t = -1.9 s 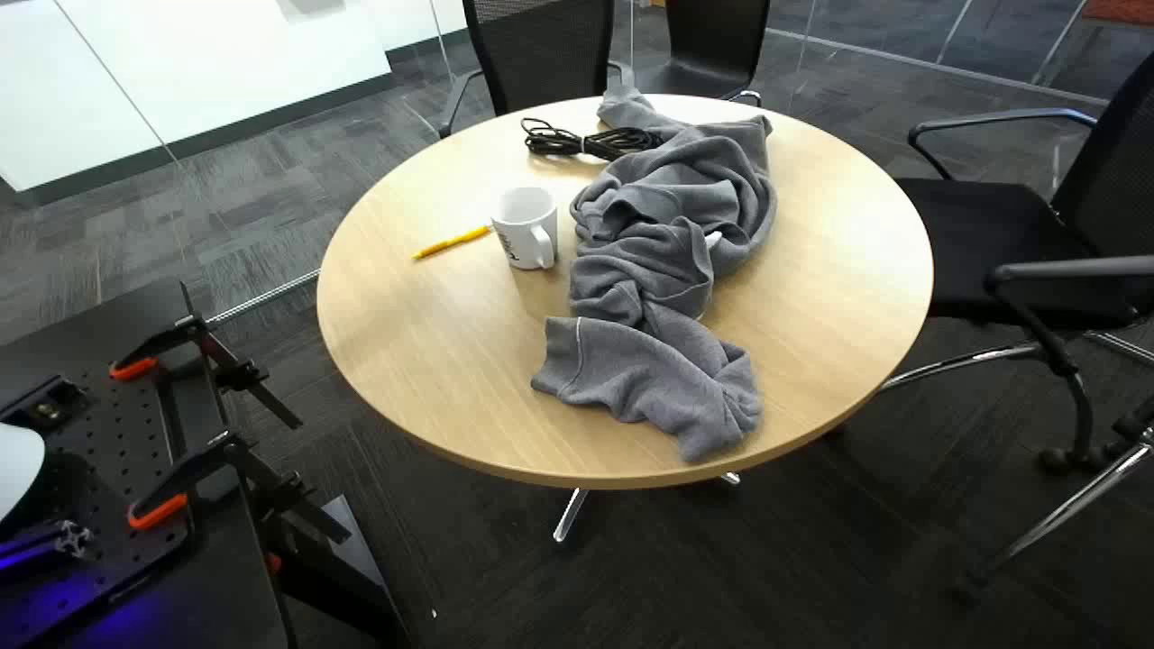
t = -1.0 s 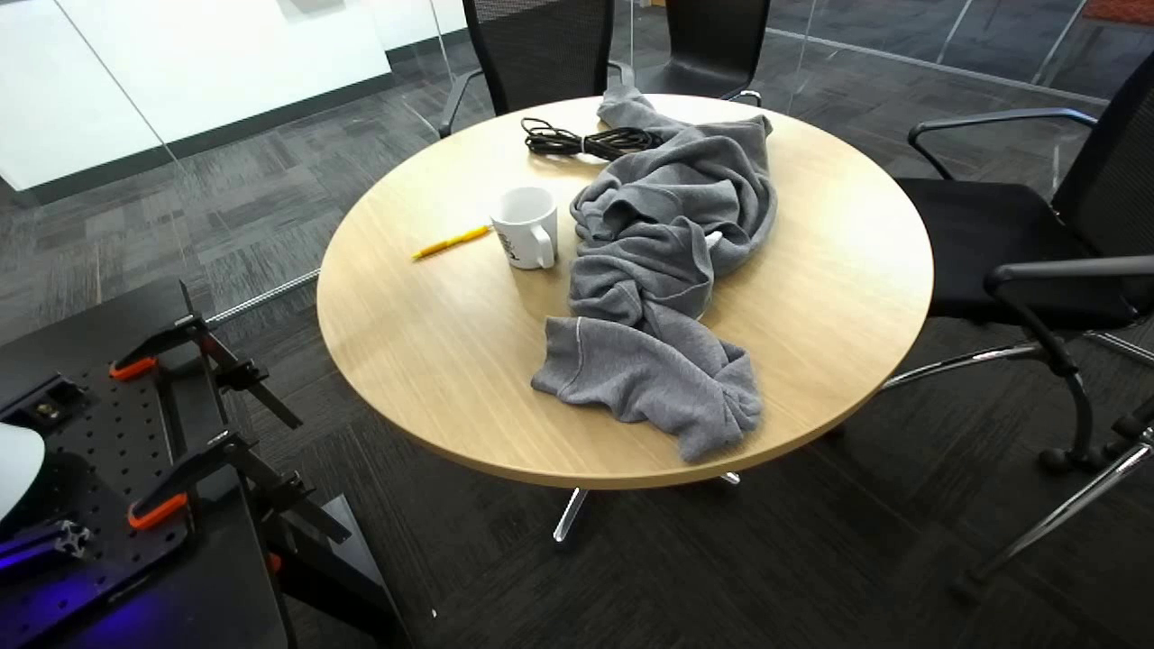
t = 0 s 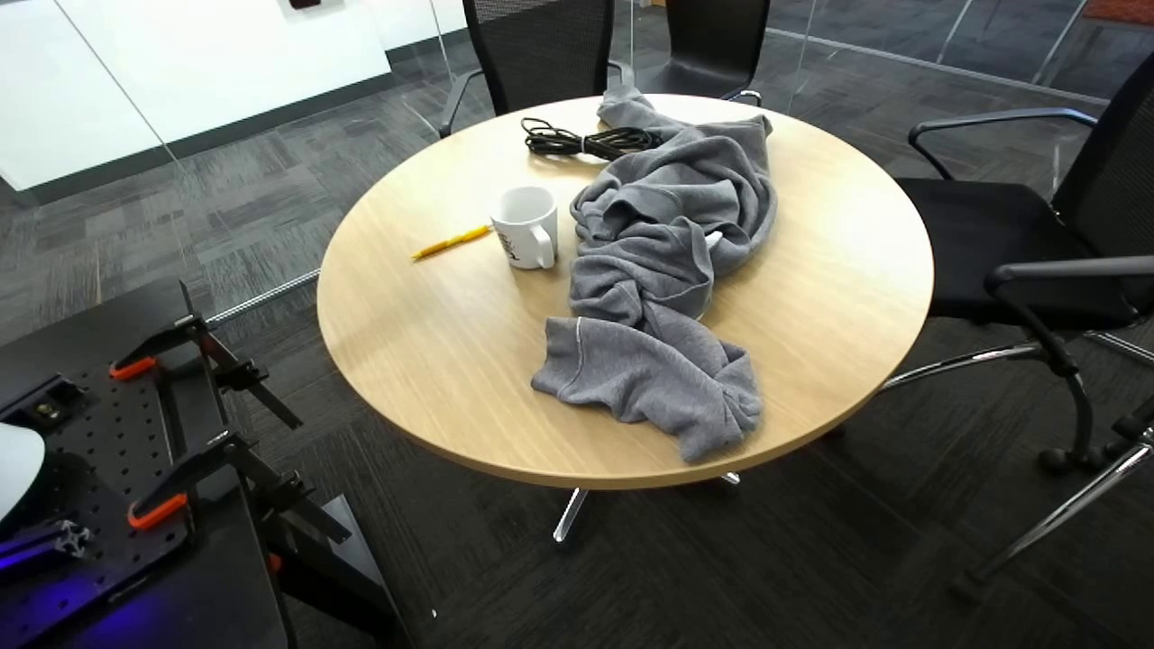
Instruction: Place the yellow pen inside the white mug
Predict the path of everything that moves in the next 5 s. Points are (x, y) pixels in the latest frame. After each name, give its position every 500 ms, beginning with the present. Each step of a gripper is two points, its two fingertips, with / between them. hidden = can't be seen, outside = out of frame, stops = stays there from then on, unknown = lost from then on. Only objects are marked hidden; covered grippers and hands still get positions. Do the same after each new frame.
gripper: (312, 6)/outside (349, 38)/(314, 18) (351, 39)/(316, 19) (372, 82)/(347, 60) (390, 147)/(366, 120) (405, 176)/(382, 149) (410, 204)/(385, 178) (436, 219)/(409, 196) (451, 234)/(425, 212) (467, 242)/(441, 220) (471, 242)/(456, 229)

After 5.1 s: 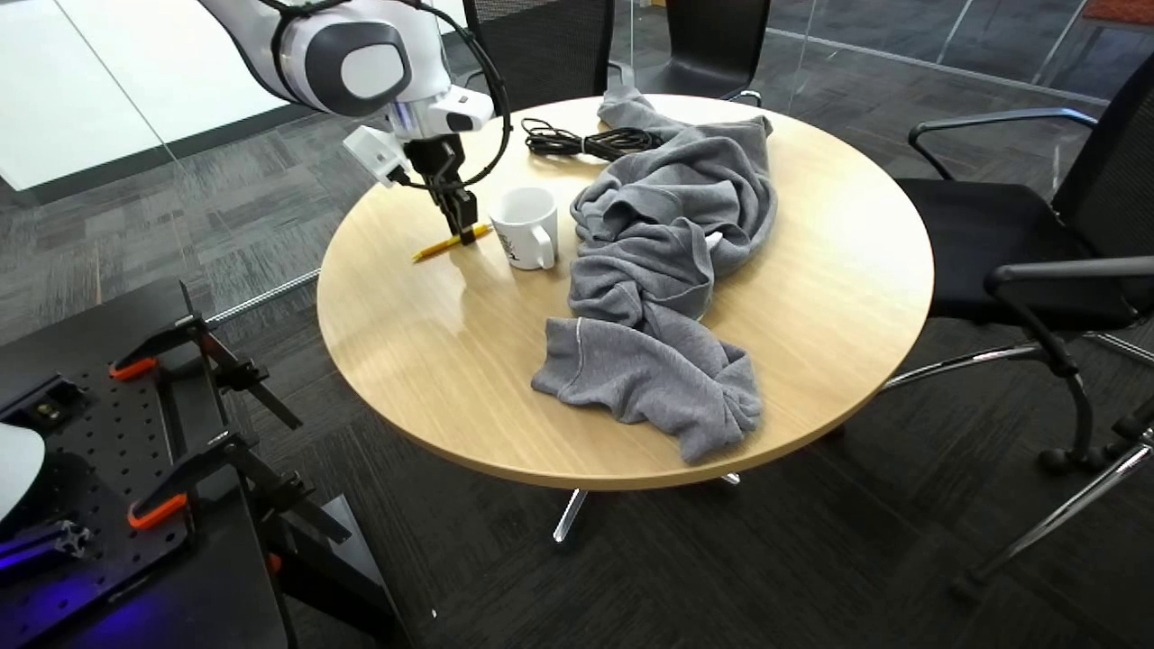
yellow pen: (453, 243) (451, 238) (429, 204) (433, 140) (441, 83) (477, 69) (491, 68) (505, 62) (506, 73) (506, 110) (520, 134)
gripper: (470, 241)/(458, 231) (468, 236)/(463, 232) (446, 203)/(440, 199) (434, 130)/(429, 127) (458, 75)/(456, 73) (491, 62)/(493, 60) (496, 66)/(499, 63) (515, 54)/(520, 50) (500, 70)/(508, 65) (505, 111)/(513, 105) (520, 136)/(528, 130)

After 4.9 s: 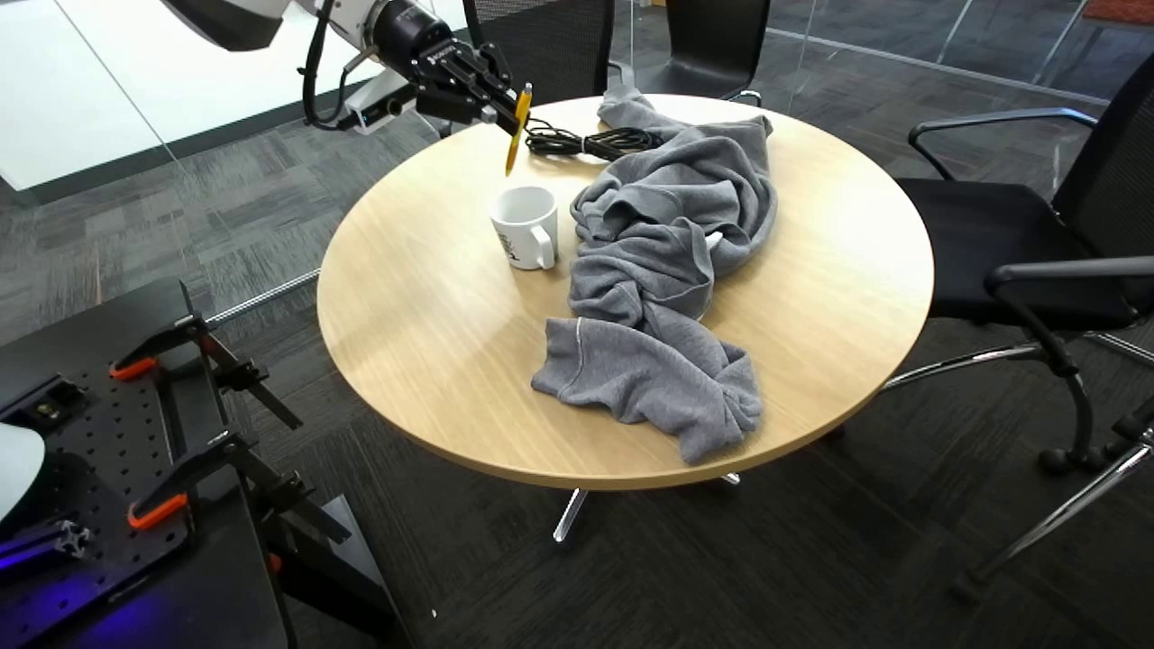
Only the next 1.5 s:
yellow pen: (517, 128) (526, 152) (532, 167) (534, 202)
gripper: (517, 130)/(525, 124) (525, 151)/(532, 146) (530, 171)/(537, 166) (521, 174)/(543, 156)

